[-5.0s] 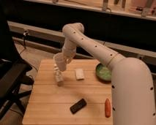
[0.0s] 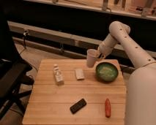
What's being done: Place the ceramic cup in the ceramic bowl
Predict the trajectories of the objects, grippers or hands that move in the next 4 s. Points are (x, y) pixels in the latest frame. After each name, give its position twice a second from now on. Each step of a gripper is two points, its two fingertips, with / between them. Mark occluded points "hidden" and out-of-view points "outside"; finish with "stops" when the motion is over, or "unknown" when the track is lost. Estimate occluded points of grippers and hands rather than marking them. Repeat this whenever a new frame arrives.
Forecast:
white ceramic cup: (92, 58) (93, 58) (94, 59) (95, 59) (96, 60) (101, 62) (104, 63) (106, 64) (106, 65)
robot's right gripper: (97, 62)/(97, 61) (98, 62)/(97, 61) (99, 61)/(98, 61) (99, 62)/(99, 61) (100, 62)/(99, 61) (106, 65)/(105, 65) (110, 67)/(109, 66) (112, 69)/(109, 66) (116, 73)/(106, 64)

